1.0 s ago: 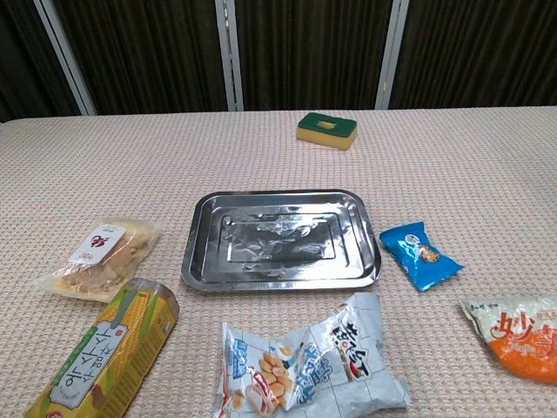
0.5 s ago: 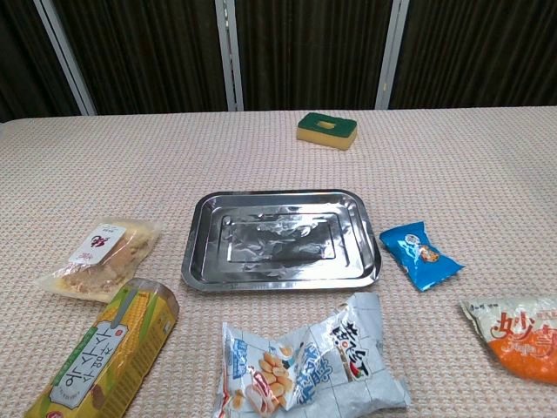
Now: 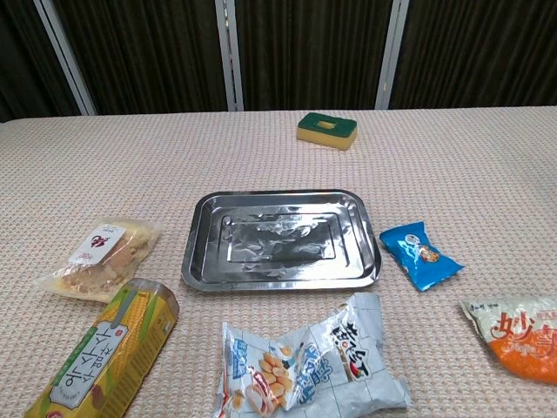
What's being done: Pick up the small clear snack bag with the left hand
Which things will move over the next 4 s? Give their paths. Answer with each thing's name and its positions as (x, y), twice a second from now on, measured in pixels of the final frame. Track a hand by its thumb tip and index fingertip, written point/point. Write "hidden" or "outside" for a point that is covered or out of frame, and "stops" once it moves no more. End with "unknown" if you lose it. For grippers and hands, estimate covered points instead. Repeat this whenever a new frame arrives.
small clear snack bag: (104, 260) (104, 260) (105, 261) (123, 254) (117, 207) (190, 193) (283, 231) (309, 245) (309, 245)
left robot hand: outside (0, 270)/(67, 192) (76, 286)/(137, 209) (124, 272)/(151, 236) (121, 209)/(131, 181) (182, 190)/(204, 140) (209, 206)/(250, 122) (165, 198)/(205, 104) outside

